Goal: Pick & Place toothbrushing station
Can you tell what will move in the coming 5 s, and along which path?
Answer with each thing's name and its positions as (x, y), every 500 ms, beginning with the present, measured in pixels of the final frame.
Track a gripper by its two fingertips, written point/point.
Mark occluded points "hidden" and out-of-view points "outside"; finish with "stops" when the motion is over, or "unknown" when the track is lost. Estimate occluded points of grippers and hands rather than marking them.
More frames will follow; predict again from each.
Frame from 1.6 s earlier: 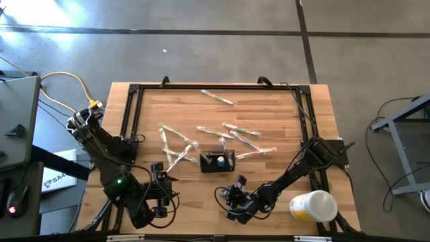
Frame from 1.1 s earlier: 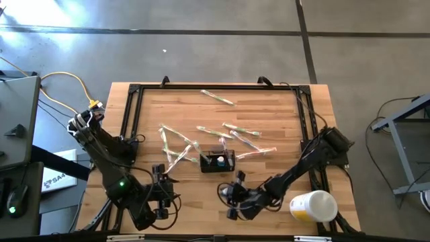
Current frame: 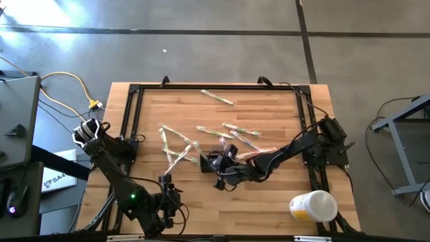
teal toothpaste tube with white cap: (217, 165) (225, 182) (233, 200) (232, 199) (230, 195) stops
robot's left gripper: (183, 192)/(183, 204) (182, 194)/(183, 205) (190, 189)/(191, 201) (209, 197)/(209, 210) (224, 190)/(223, 201) (227, 182)/(226, 199) (231, 180)/(231, 197) (234, 182)/(233, 199) (234, 190)/(234, 195) (234, 190)/(234, 195) (237, 186)/(235, 198)
robot's right gripper: (209, 164)/(210, 162) (211, 171)/(212, 168) (223, 206)/(224, 203) (223, 204)/(223, 201) (223, 197)/(223, 194) (224, 195)/(225, 192) stops

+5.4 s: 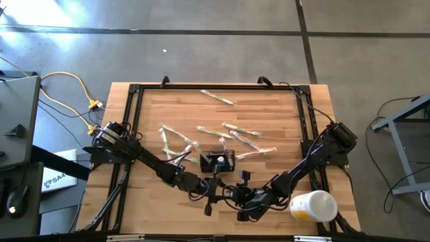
teal toothpaste tube with white cap: (232, 193) (231, 193) (231, 192) (232, 193) (228, 196) (215, 201) (204, 208) (197, 225) (197, 227) (204, 220) (205, 219)
robot's left gripper: (237, 189)/(236, 194) (237, 190)/(236, 194) (236, 191)/(235, 196) (233, 194)/(232, 198) (229, 196)/(229, 200) (216, 197)/(216, 201) (201, 207)/(201, 212) (192, 226)/(191, 231) (191, 229)/(190, 234) (198, 222)/(197, 227) (200, 221)/(199, 226)
robot's right gripper: (224, 193)/(225, 190) (224, 195)/(225, 190) (225, 195)/(226, 190) (227, 196)/(227, 191) (229, 204)/(229, 192) (230, 204)/(232, 192) (213, 224)/(211, 212) (208, 224)/(206, 215) (210, 231)/(203, 212) (209, 227)/(202, 208) (208, 225)/(204, 214)

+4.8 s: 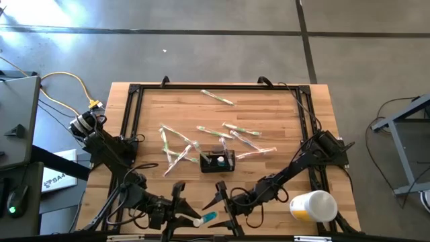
teal toothpaste tube with white cap: (206, 219) (205, 219) (205, 217) (203, 215) (202, 210) (201, 207) (200, 206) (202, 196) hidden hidden hidden
robot's left gripper: (200, 221)/(199, 226) (200, 221)/(199, 226) (202, 212)/(199, 226) (200, 211)/(198, 221) (205, 205)/(203, 215) (204, 203)/(203, 208) (203, 205)/(202, 210) (203, 193)/(202, 198) (211, 173)/(209, 177) (216, 160)/(214, 164) (215, 159)/(213, 162)
robot's right gripper: (208, 226)/(203, 210) (206, 222)/(205, 217) (205, 220)/(204, 215) (204, 218)/(203, 214) (203, 214)/(202, 209) (203, 211)/(202, 207) (203, 212)/(202, 200) (217, 208)/(220, 190) (226, 217)/(229, 199) (226, 217)/(229, 199) (229, 214)/(231, 196)

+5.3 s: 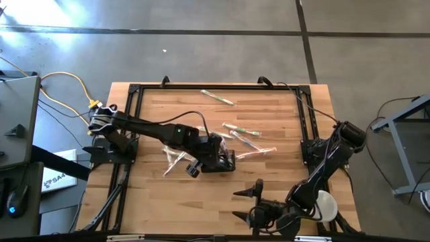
robot's right gripper: (233, 212)/(234, 194) (234, 212)/(235, 195) (235, 214)/(235, 196) (234, 214)/(234, 197) (234, 215)/(234, 197) (235, 215)/(234, 197) (235, 216)/(234, 198) (237, 217)/(235, 200) (238, 219)/(236, 202) stops

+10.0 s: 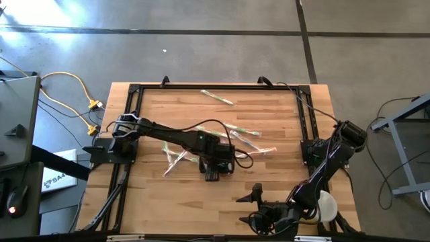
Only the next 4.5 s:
robot's left gripper: (218, 160)/(218, 169) (219, 158)/(219, 167) (216, 154)/(217, 163) (209, 152)/(208, 161) (216, 154)/(216, 155) stops

